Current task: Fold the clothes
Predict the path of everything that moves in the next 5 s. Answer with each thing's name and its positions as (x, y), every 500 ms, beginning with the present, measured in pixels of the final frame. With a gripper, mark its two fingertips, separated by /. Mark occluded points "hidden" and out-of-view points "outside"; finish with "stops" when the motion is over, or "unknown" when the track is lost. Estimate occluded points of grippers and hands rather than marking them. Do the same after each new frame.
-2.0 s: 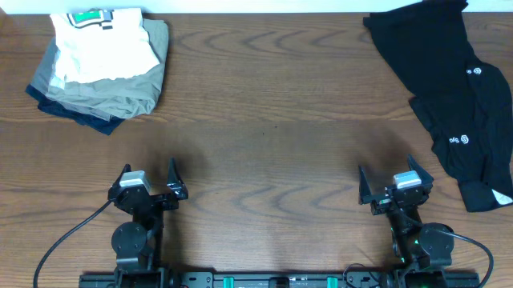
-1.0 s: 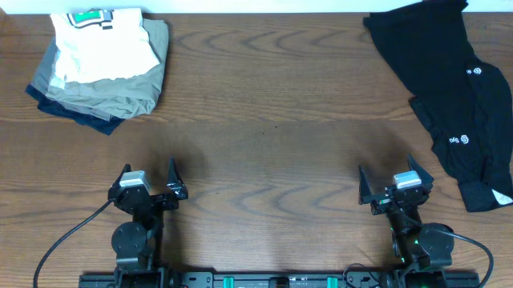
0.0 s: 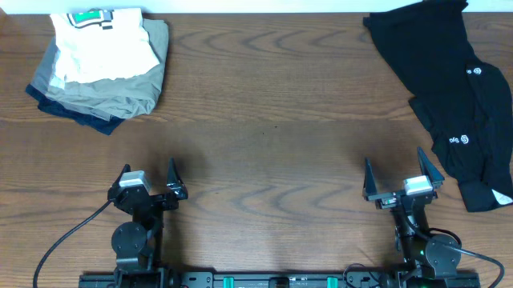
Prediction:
black t-shirt: (454, 99) (454, 99) (454, 99) (454, 99) (454, 99) (454, 99) (454, 99) (449, 93) (415, 82) (329, 95) (319, 99)
robot's left gripper: (131, 167)/(171, 159) (120, 153)/(164, 145) (139, 114)/(180, 110) (155, 114)/(192, 110) (160, 116)/(196, 111) (173, 113)/(209, 111) (186, 108)/(222, 110) (187, 106)/(222, 107) (171, 97)/(208, 94) (143, 93)/(182, 87) (188, 101)/(226, 101)
robot's right gripper: (367, 158)/(416, 148) (374, 141)/(426, 127) (352, 84)/(394, 68) (347, 63)/(385, 53) (437, 62)/(473, 68) (478, 88)/(504, 98) (488, 96)/(490, 97) (495, 78)/(495, 78) (388, 54)/(388, 54) (280, 87)/(297, 82) (347, 71)/(371, 73)

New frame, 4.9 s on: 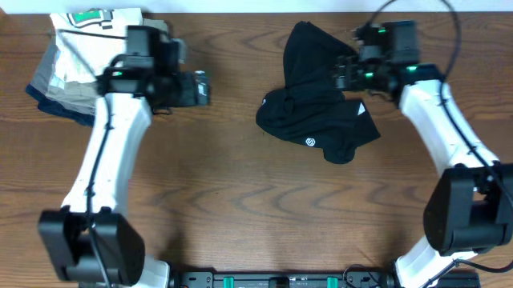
black t-shirt: (319, 99) (319, 99) (319, 99) (319, 99) (327, 99) (361, 101) (382, 106) (376, 108) stops
robot's left gripper: (174, 95)/(212, 93) (207, 115)/(241, 117) (207, 114)/(241, 116) (208, 113)/(241, 115) (205, 102)/(238, 104) (197, 86)/(233, 89) (224, 86)/(259, 96) (279, 98)/(307, 112) (322, 88)/(343, 112) (324, 79)/(346, 104) (331, 96)/(332, 97)
robot's right gripper: (334, 70)/(358, 71) (356, 72)/(376, 75) (358, 82)/(370, 84) (363, 82)/(363, 82) (379, 52)/(379, 52) (425, 15)/(425, 15) (449, 18)/(449, 18) (443, 25)/(443, 25) (449, 30)/(449, 30) (443, 29)/(443, 29) (443, 29)/(443, 29)

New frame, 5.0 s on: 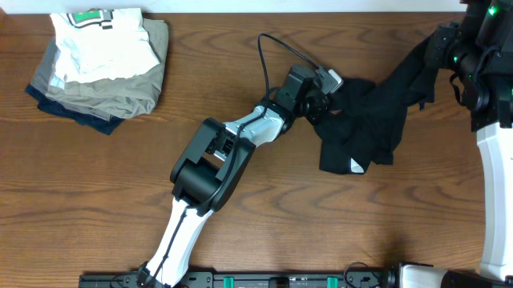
black t-shirt: (374, 110) (349, 95) (326, 87) (310, 106) (312, 132) (333, 153) (330, 153) stops
robot's left gripper: (331, 96)/(332, 97) (297, 68)/(298, 68) (236, 26)/(237, 27) (182, 26)/(183, 26) (134, 63)/(136, 63) (198, 65)/(199, 65) (221, 102)/(223, 103) (221, 98)/(224, 100) stops
robot's right gripper: (443, 29)/(443, 29) (456, 30)/(456, 30) (462, 31)/(462, 31) (464, 49)/(464, 49) (473, 96)/(473, 96) (451, 92)/(451, 92) (439, 80)/(439, 80) (421, 78)/(443, 90) (430, 123)/(443, 131) (429, 131)/(434, 134) (424, 134)/(439, 142)

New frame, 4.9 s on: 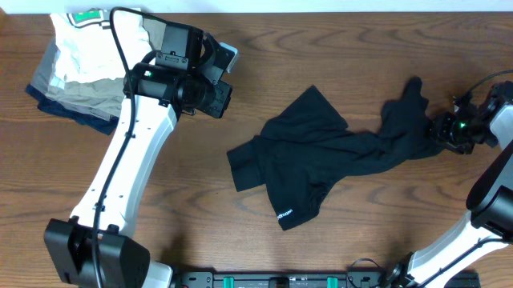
robot's left gripper: (222, 95)/(224, 96) (222, 95)/(224, 96) (222, 95)/(224, 96) (223, 106)/(225, 108) (261, 168)/(268, 175) (271, 193)/(294, 210) (261, 195)/(285, 214) (277, 199)/(294, 231) (272, 208)/(286, 240) (273, 207)/(285, 231) (273, 206)/(273, 207)
robot's right gripper: (424, 133)/(438, 141) (432, 138)/(437, 141) (441, 122)/(441, 122) (455, 83)/(455, 83) (445, 82)/(445, 82) (444, 86)/(444, 86) (444, 88)/(444, 88) (445, 90)/(445, 90) stops

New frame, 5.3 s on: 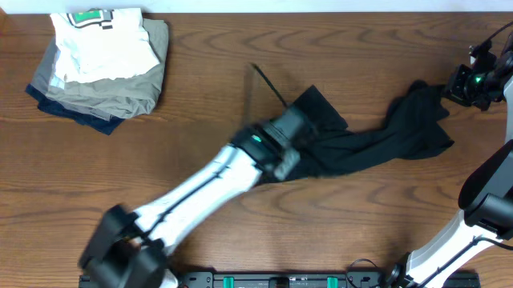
black t-shirt: (337, 140) (334, 127) (330, 107) (329, 132) (328, 139) (335, 128) (338, 121) (337, 119) stops
robot's left gripper: (275, 148)/(276, 148) (207, 73)/(208, 73) (182, 59)/(183, 59) (141, 78)/(142, 78) (136, 93)/(138, 93) (202, 48)/(203, 48) (236, 27)/(237, 27) (237, 32)/(241, 33) (219, 35)/(254, 40) (244, 52)/(275, 68) (254, 57)/(277, 71)
robot's right gripper: (443, 92)/(443, 92) (451, 80)/(451, 80) (494, 68)/(494, 68) outside outside (507, 73)/(507, 73) (452, 40)/(452, 40) (424, 43)/(424, 43) (417, 51)/(417, 51) (414, 52)/(431, 56) (416, 53)/(432, 57)

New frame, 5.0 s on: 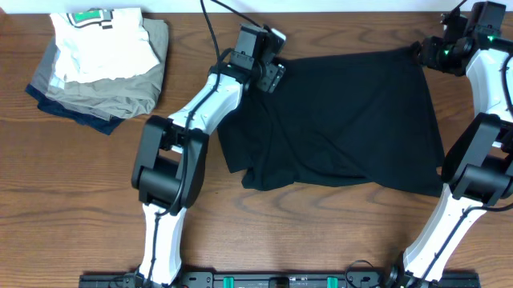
black t-shirt: (333, 119) (333, 119) (333, 119) (333, 119) (333, 119) (333, 119) (333, 119) (333, 119) (328, 117) (316, 112) (309, 110)
robot's left gripper: (254, 57)/(277, 71) (259, 61)/(277, 74) (276, 60)/(277, 61) (270, 5)/(301, 24) (240, 58)/(273, 76) (202, 100)/(242, 107) (200, 127)/(237, 131) (219, 140)/(234, 142) (222, 132)/(233, 134) (187, 104)/(210, 106) (168, 117)/(204, 118)
robot's right gripper: (416, 53)/(432, 57) (416, 53)/(432, 57) (417, 53)/(431, 57) (416, 58)/(429, 62) (409, 77)/(422, 81) (406, 92)/(420, 97) (386, 125)/(398, 129) (379, 137)/(388, 139) (377, 137)/(387, 139) (375, 128)/(389, 131) (392, 124)/(410, 130)

